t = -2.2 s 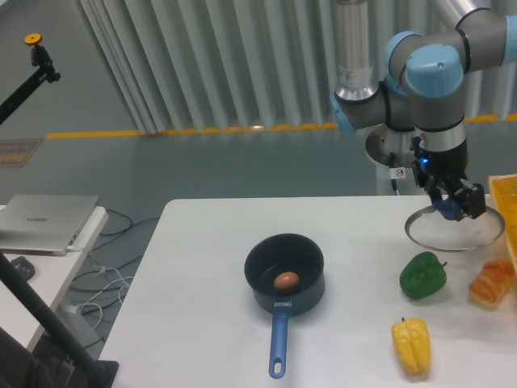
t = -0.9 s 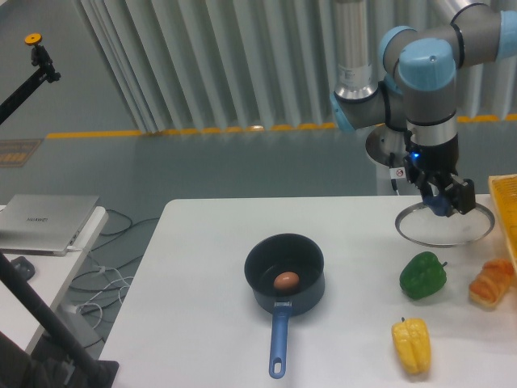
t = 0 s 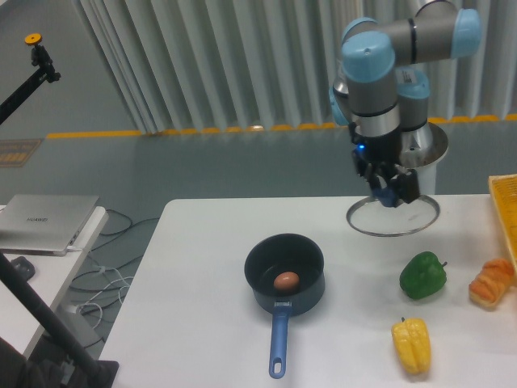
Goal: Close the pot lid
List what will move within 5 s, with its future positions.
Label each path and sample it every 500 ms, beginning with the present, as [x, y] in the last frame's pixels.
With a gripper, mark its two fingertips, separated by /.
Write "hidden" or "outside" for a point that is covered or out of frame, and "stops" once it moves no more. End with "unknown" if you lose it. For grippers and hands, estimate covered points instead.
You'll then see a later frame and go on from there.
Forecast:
glass lid with blue knob: [393, 213] [363, 216] [334, 224] [303, 224] [282, 231] [279, 239] [280, 246] [281, 248] [280, 250] [281, 253] [278, 247]
gripper: [402, 211]/[379, 197] [372, 213]/[349, 200] [342, 224]/[320, 212] [309, 222]/[289, 211] [287, 230]/[268, 220] [285, 240]/[266, 229] [286, 245]/[268, 234] [287, 248]/[268, 237] [287, 250]/[269, 239] [289, 256]/[271, 244] [286, 251]/[269, 238]

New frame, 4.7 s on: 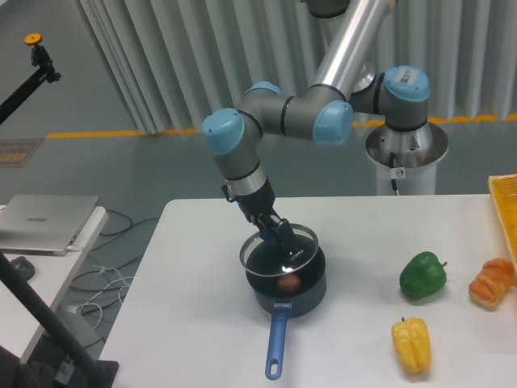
glass lid with blue knob: [279, 250] [278, 245] [287, 250] [288, 255] [287, 261] stops
gripper: [288, 254]/[270, 241] [286, 249]/[268, 237] [299, 256]/[279, 244] [300, 262]/[281, 249] [299, 267]/[279, 255] [297, 271]/[277, 258] [297, 272]/[277, 259] [295, 271]/[276, 256] [295, 267]/[272, 250] [295, 254]/[270, 237] [322, 247]/[294, 231]

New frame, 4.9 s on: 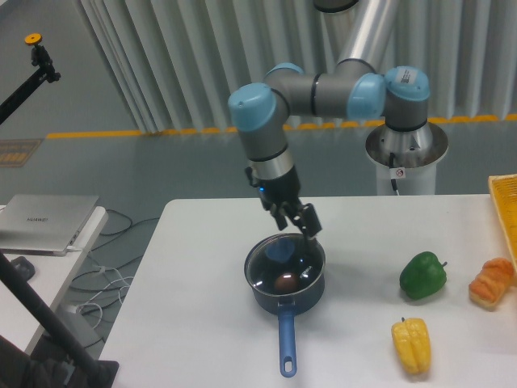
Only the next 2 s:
gripper: [312, 245]/[284, 229] [378, 245]/[347, 227] [448, 243]/[415, 222] [487, 245]/[454, 221] [493, 256]/[464, 227]

